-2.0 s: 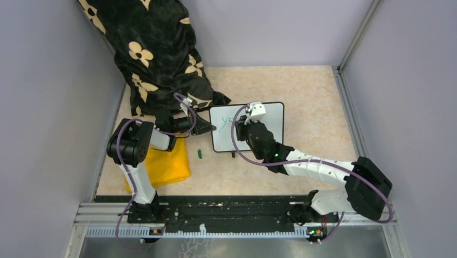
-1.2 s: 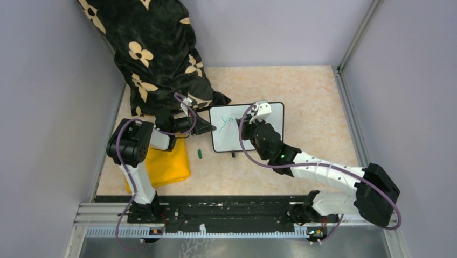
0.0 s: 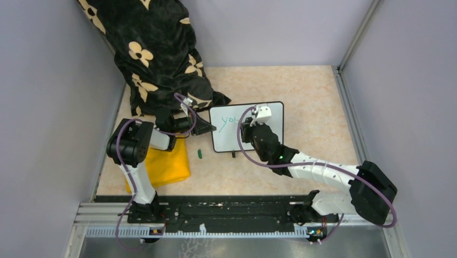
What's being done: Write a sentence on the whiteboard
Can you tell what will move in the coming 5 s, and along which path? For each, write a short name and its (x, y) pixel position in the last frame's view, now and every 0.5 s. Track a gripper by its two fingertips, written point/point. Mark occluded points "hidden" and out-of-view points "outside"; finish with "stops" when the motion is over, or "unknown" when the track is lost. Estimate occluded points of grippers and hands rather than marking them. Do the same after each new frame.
green marker pen: (242, 125) (245, 128) (246, 128) (246, 125) (246, 123) (244, 120) (246, 120) (255, 120) stops
robot's right gripper: (241, 123)/(243, 122) (244, 126)/(246, 126) (246, 125)/(247, 125) (246, 124)/(248, 124) (246, 121)/(247, 121) (244, 118)/(246, 118) (245, 118)/(247, 118) (257, 119)/(259, 119) (258, 119)/(260, 119) (258, 118)/(261, 118) (254, 119)/(256, 119)

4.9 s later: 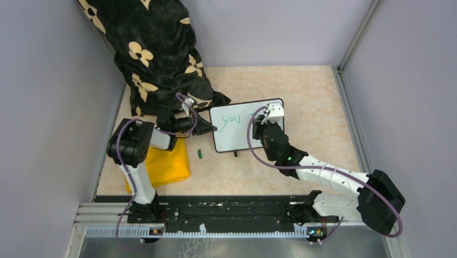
green marker pen: (254, 120) (254, 123) (258, 124) (263, 123) stops
robot's right gripper: (255, 118)/(257, 118) (254, 123)/(256, 122) (258, 124)/(260, 124) (263, 120)/(265, 120) (264, 121)/(266, 121) (263, 121)/(265, 121) (261, 121)/(263, 121) (260, 123)/(262, 123) (262, 124)/(264, 124) (264, 123)/(266, 123) (264, 120)/(266, 120)

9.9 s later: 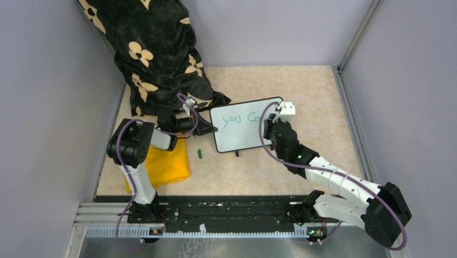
green marker pen: (266, 121) (268, 119) (269, 118) (270, 119) (271, 121) (271, 122) (264, 122) (242, 137) (236, 139) stops
robot's right gripper: (267, 120)/(269, 120) (269, 117)/(270, 117) (269, 117)/(271, 117) (270, 117)/(272, 117) (271, 120)/(273, 120) (271, 121)/(273, 121) (263, 118)/(265, 118) (240, 134)/(242, 133) (234, 139)/(236, 138) stops

